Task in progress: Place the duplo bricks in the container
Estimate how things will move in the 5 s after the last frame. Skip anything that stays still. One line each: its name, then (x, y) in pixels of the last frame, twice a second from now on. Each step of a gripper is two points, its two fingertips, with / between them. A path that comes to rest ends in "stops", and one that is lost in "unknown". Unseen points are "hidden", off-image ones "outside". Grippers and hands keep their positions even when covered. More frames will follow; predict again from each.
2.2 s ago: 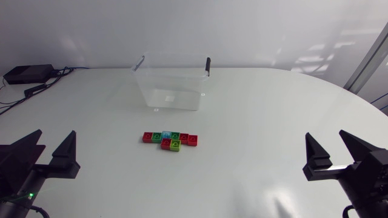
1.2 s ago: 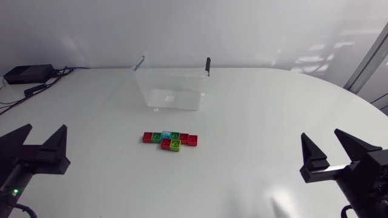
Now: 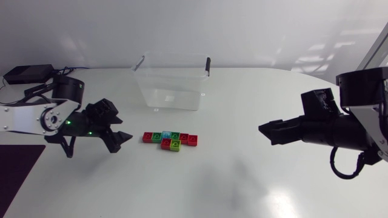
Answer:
red duplo brick: (147, 137) (147, 137) (144, 135) (140, 133) (136, 131) (140, 84) (150, 64) (159, 73) (168, 88) (172, 94) (173, 94)
red duplo brick: (192, 140) (192, 140) (192, 140) (192, 140) (192, 140) (192, 140) (192, 140) (197, 130) (204, 116) (203, 92) (199, 67)
robot's left gripper: (123, 126)/(133, 142) (139, 126)/(142, 144) (146, 134)/(145, 151) (152, 141)/(150, 150) (141, 133)/(138, 140) (141, 82)/(140, 90) (156, 63)/(158, 69) (158, 64)/(160, 70) (159, 62)/(165, 74) (135, 53)/(143, 72) (139, 106)/(141, 128)
robot's right gripper: (257, 129)/(281, 125) (242, 142)/(260, 126) (220, 155)/(233, 136) (209, 153)/(218, 134) (198, 149)/(205, 131) (195, 148)/(200, 129) (192, 145)/(196, 128) (193, 148)/(195, 138) (201, 132)/(203, 124) (205, 101)/(209, 94) (197, 72)/(202, 67)

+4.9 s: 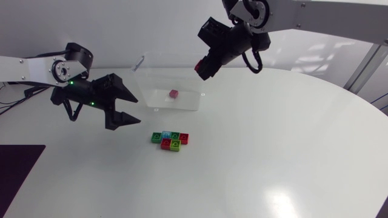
green duplo brick: (156, 137) (156, 137) (156, 137) (156, 137) (156, 137) (156, 137) (154, 135) (148, 123) (144, 87) (152, 62) (164, 87)
red duplo brick: (199, 67) (198, 65) (191, 77) (185, 89) (182, 93) (182, 93) (182, 93) hidden (182, 93) stops
robot's left gripper: (138, 104)/(140, 126) (149, 114)/(150, 136) (148, 117)/(149, 140) (151, 122)/(151, 144) (153, 127)/(153, 149) (156, 130)/(155, 151) (161, 134)/(160, 145) (149, 122)/(149, 130) (148, 86)/(149, 94) (157, 64)/(160, 70) (159, 61)/(166, 72)
robot's right gripper: (199, 73)/(204, 67) (197, 70)/(202, 65) (193, 68)/(202, 60) (187, 80)/(204, 67) (187, 92)/(205, 79) (191, 111)/(209, 96) (192, 140)/(208, 123) (184, 145)/(197, 127) (188, 156)/(196, 137) (187, 153)/(195, 135) (184, 151)/(193, 134)

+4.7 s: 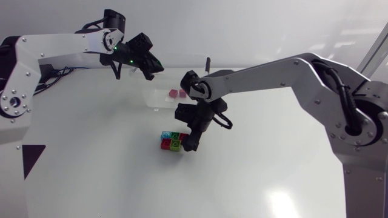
green duplo brick: (158, 65) (168, 101) stops
red duplo brick: (184, 139) hidden hidden hidden (186, 115) hidden hidden (183, 58) (190, 93) (194, 104) (195, 105)
robot's left gripper: (161, 66)/(164, 72) (159, 60)/(166, 74) (153, 50)/(162, 66) (140, 35)/(151, 53) (131, 64)/(139, 85) (136, 98)/(141, 119) (146, 124)/(148, 145) (155, 128)/(156, 150) (162, 131)/(162, 153) (158, 126)/(160, 147) (163, 122)/(164, 142)
robot's right gripper: (186, 152)/(194, 135) (182, 150)/(191, 133) (182, 150)/(189, 136) (185, 148)/(188, 142) (189, 122)/(194, 116) (191, 84)/(197, 80) (192, 61)/(199, 57) (187, 61)/(193, 58) (186, 63)/(202, 56) (196, 69)/(216, 61) (201, 87)/(220, 78)

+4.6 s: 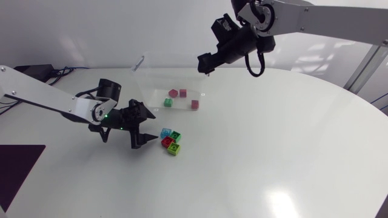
translucent blue duplo brick: (166, 133) (167, 133) (169, 133) (170, 133) (103, 122) (35, 111) (16, 108) (14, 108) hidden hidden hidden
robot's left gripper: (156, 121)/(158, 142) (164, 122)/(165, 143) (170, 124)/(170, 145) (172, 124)/(172, 143) (170, 132)/(170, 141) (160, 135)/(160, 141) (147, 127)/(148, 143) (143, 130)/(144, 149) (140, 133)/(142, 153) (132, 128)/(136, 149) (130, 129)/(133, 150)
robot's right gripper: (198, 71)/(218, 63) (202, 88)/(221, 79) (203, 88)/(222, 79) (204, 91)/(224, 82) (205, 93)/(224, 83) (197, 106)/(215, 94) (196, 107)/(213, 94) (183, 127)/(199, 110) (184, 153)/(199, 136) (175, 158)/(191, 142) (171, 163)/(186, 149)

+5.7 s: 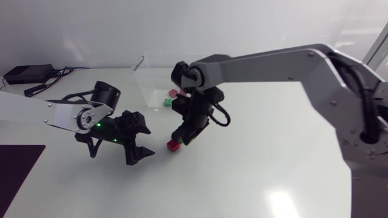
red duplo brick: (173, 145) (173, 145) (174, 145) (174, 144) (173, 144) (171, 143) (161, 124) (150, 83) (155, 61) (158, 67) (161, 78)
lime duplo brick: (184, 138) hidden hidden hidden (190, 77) (186, 99) (175, 102) (175, 102) hidden hidden hidden
robot's left gripper: (150, 137)/(154, 159) (162, 140)/(168, 160) (167, 137)/(174, 156) (169, 138)/(177, 157) (173, 144)/(177, 152) (173, 144)/(176, 151) (163, 133)/(166, 140) (149, 72)/(154, 78) (155, 56)/(161, 61) (159, 60)/(164, 64) (155, 60)/(167, 69)
robot's right gripper: (187, 144)/(193, 139) (190, 107)/(197, 103) (191, 76)/(198, 73) (188, 71)/(195, 68) (190, 71)/(197, 69) (187, 74)/(205, 69) (184, 77)/(207, 69) (182, 124)/(200, 110) (176, 145)/(189, 127) (173, 146)/(185, 129) (174, 149)/(186, 133)

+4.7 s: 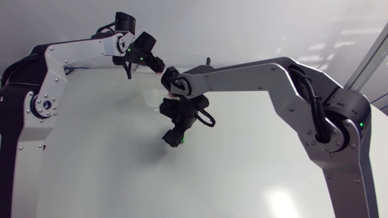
green duplo brick: (179, 137) (179, 138) (179, 139) (178, 139) (178, 97) (180, 74) (186, 69) (193, 66) (193, 88) (193, 105) (193, 105)
red duplo brick: (159, 69) (161, 84) (163, 96) stops
robot's left gripper: (158, 63)/(165, 68) (149, 50)/(164, 60) (127, 38)/(146, 51) (112, 43)/(132, 57) (110, 76)/(130, 91) (108, 86)/(128, 102) (107, 89)/(127, 104) (106, 87)/(126, 103) (104, 86)/(125, 102) (88, 80)/(113, 98) (65, 89)/(95, 104)
robot's right gripper: (172, 147)/(185, 131) (175, 148)/(187, 133) (176, 144)/(183, 136) (177, 144)/(181, 139) (179, 101)/(185, 97) (181, 73)/(188, 70) (186, 70)/(192, 68) (193, 68)/(200, 66) (190, 68)/(208, 62) (217, 50)/(242, 43) (274, 75)/(306, 67)

